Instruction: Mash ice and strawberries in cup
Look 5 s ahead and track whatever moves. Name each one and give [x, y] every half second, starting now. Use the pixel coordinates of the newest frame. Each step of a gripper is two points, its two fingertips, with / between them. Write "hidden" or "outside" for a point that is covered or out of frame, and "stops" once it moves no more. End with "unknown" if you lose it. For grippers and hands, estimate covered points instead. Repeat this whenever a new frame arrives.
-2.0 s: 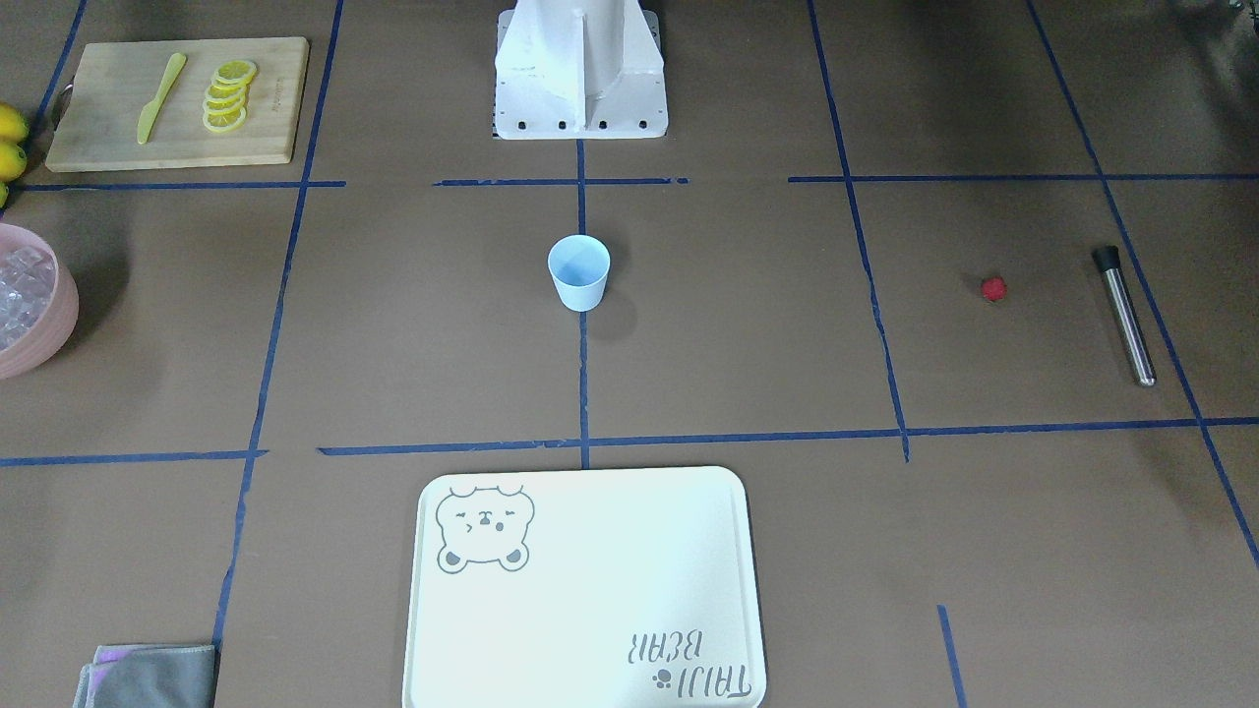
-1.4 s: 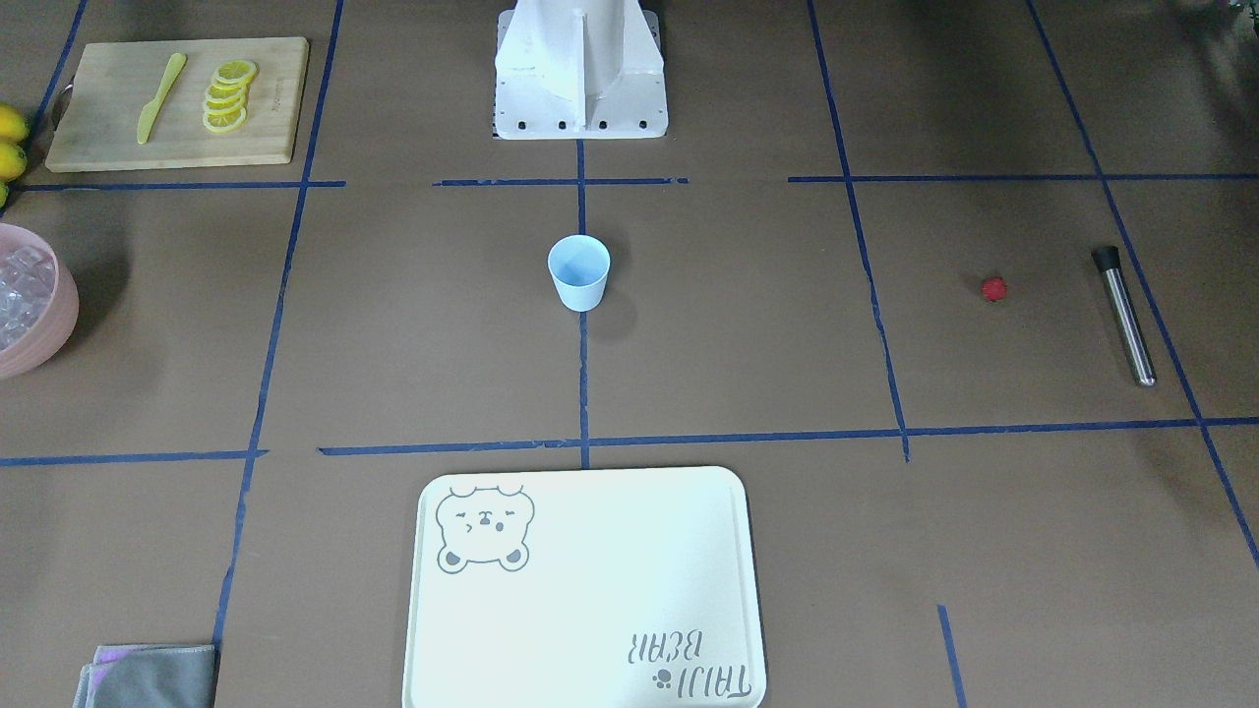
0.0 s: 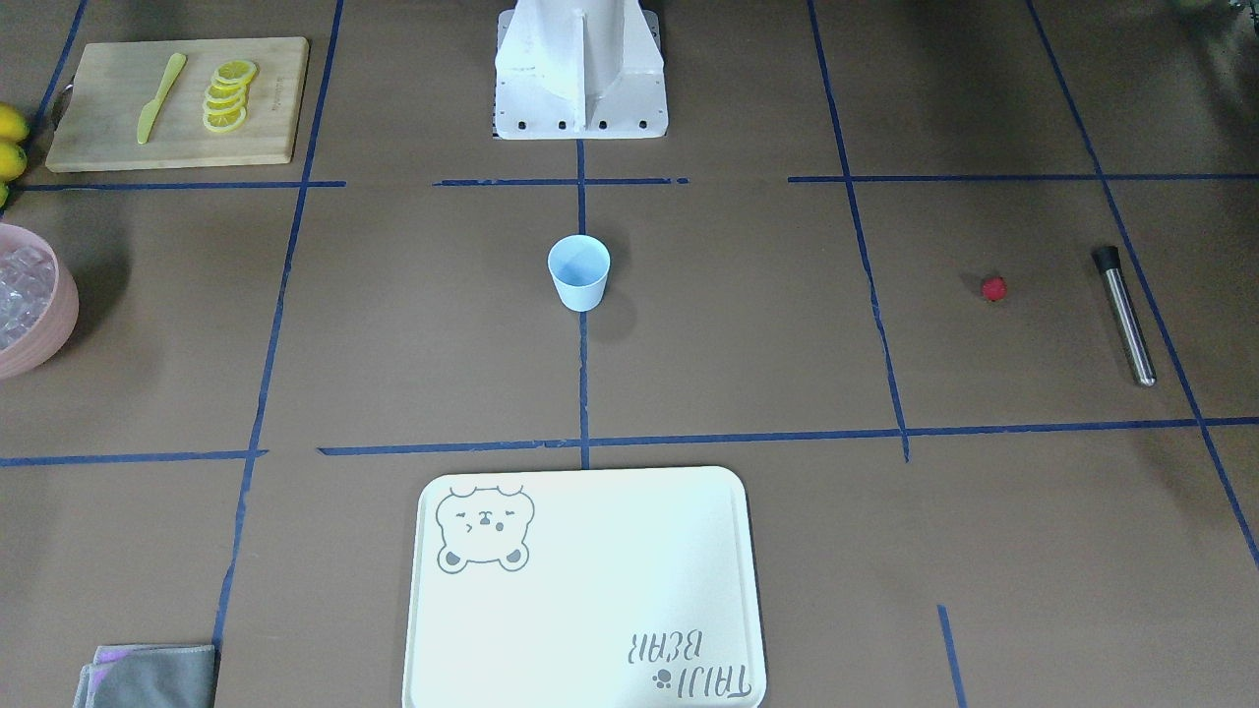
clear ice cube: hidden hidden hidden hidden hidden hidden [273, 287] [357, 265] [512, 224] [569, 227] [582, 238]
robot's right gripper: outside outside outside outside outside outside [152, 293]/[128, 297] [424, 250]/[403, 252] [539, 214]/[520, 215] [587, 218]/[567, 218] [596, 233]/[577, 232]

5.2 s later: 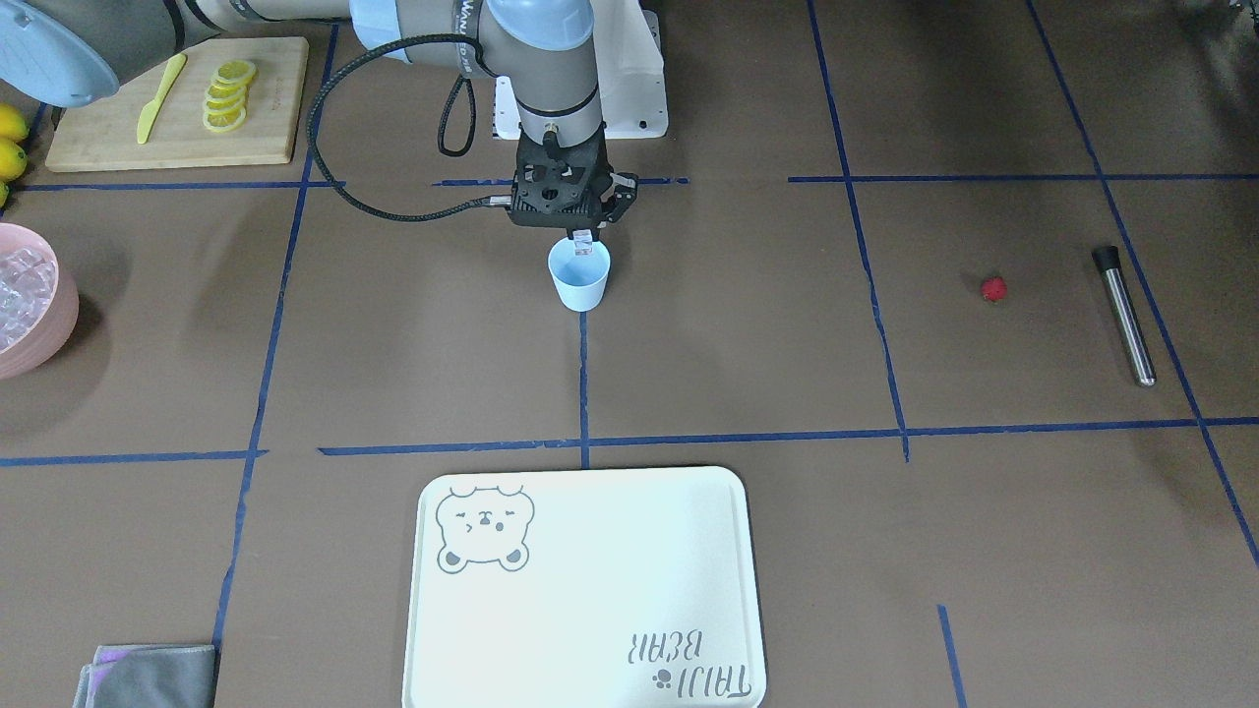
robot's right gripper: [595, 236]/[576, 235] [595, 234]/[576, 233] [594, 235]/[575, 234] [600, 234]/[569, 232] [599, 240]/[540, 237] [482, 252]/[401, 253] [249, 257]/[157, 261] [76, 243]/outside [7, 243]/outside [5, 272]/outside [9, 280]/outside

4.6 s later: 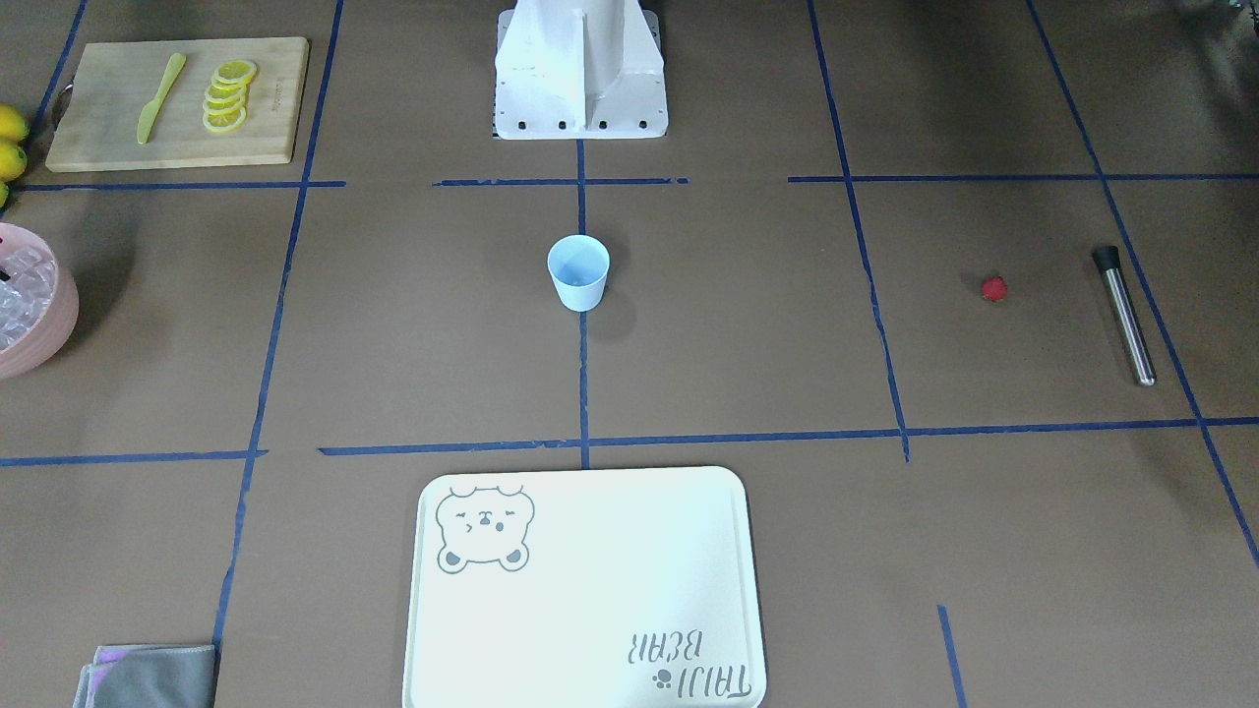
robot's right gripper: [6, 277]/outside [14, 278]/outside [34, 272]/outside [35, 271]/outside [39, 276]/outside [39, 275]/outside [36, 277]/outside [35, 277]/outside [33, 276]/outside [30, 281]/outside [25, 287]/[8, 299]

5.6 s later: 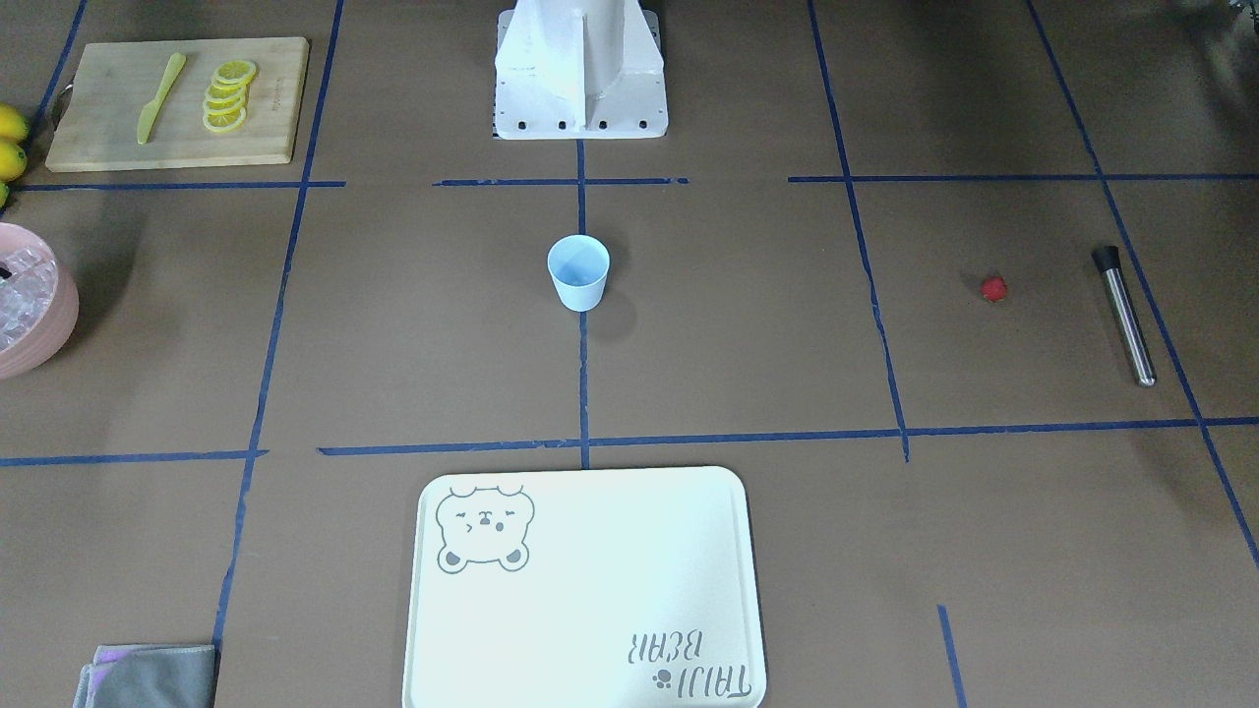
clear ice cube: hidden hidden [296, 266] [442, 252] [556, 244] [580, 257] [580, 274] stops
robot's right gripper: [9, 274]/outside [75, 278]/[53, 291] [321, 265]/[300, 273] [500, 233]/[481, 236] [584, 242]/[565, 244] [596, 250]/[578, 252] [595, 251]/[572, 253] [614, 243]/[547, 248] [527, 220]/[444, 223] [305, 214]/[211, 217] [100, 238]/outside

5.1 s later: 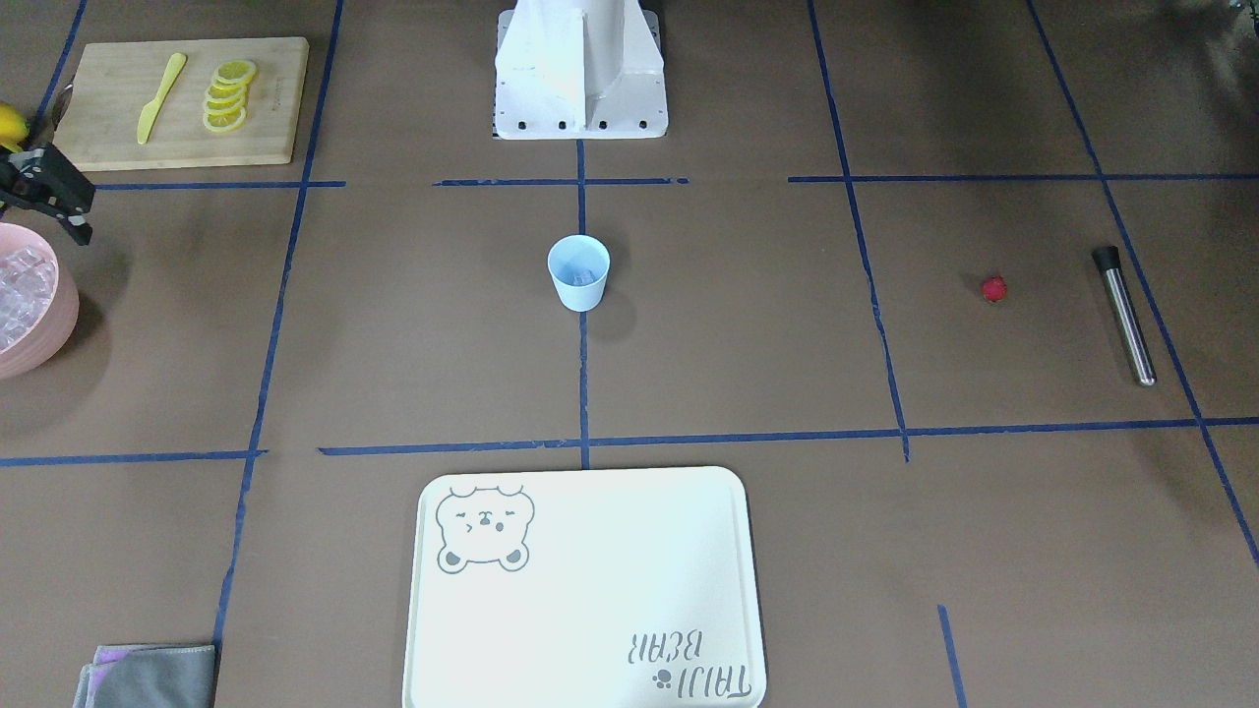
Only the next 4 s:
robot's left gripper: outside [1245, 268]/[1173, 256] [1194, 276]/[1125, 265] stops
robot's right gripper: [84, 239]/outside outside outside outside outside outside outside outside outside

